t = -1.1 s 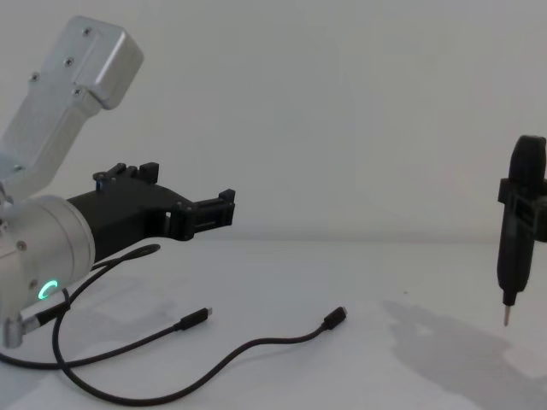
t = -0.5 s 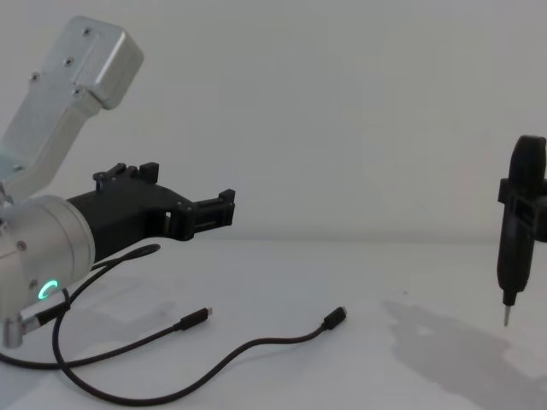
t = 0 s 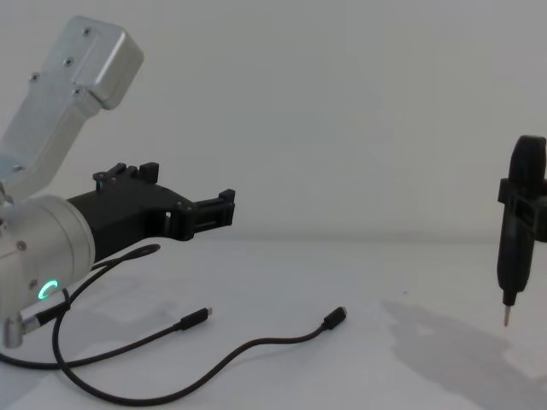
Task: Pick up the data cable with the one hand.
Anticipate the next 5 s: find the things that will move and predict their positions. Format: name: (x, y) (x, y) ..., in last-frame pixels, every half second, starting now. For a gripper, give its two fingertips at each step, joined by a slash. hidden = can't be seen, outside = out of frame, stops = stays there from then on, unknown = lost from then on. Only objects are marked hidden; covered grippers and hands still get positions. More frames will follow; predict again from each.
left gripper: (229, 200)/(151, 173) (229, 200)/(151, 173) (255, 211)/(181, 183) (282, 222)/(211, 192) (298, 250)/(232, 218) (309, 289)/(248, 254) (313, 319)/(254, 282) (312, 344)/(254, 304) (308, 360)/(250, 319) (299, 363)/(247, 326) (286, 356)/(253, 333)

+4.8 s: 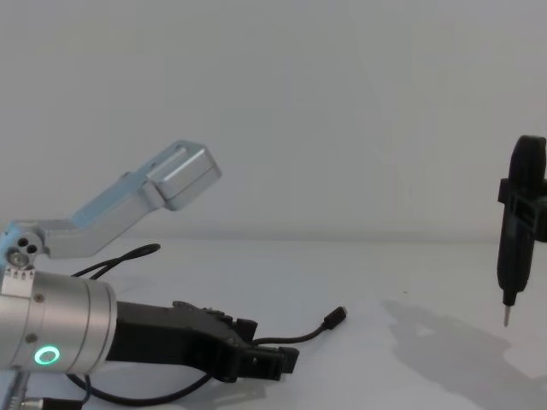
black tester pen: (520, 222) (520, 222) (511, 220) (489, 215) (442, 211) (408, 215) (383, 212) (365, 214) (350, 218) (344, 222) (343, 224)
left gripper: (292, 360)/(250, 330) (277, 352)/(257, 337) (268, 347)/(262, 341) stops
right gripper: (504, 191)/(537, 189) (504, 191)/(537, 189) (496, 190)/(528, 187) (474, 185)/(508, 183) (429, 182)/(461, 180) (395, 190)/(424, 186) (369, 187)/(397, 184) (352, 190)/(378, 187) (337, 194)/(363, 190) (330, 199)/(356, 194) (329, 201)/(355, 197)

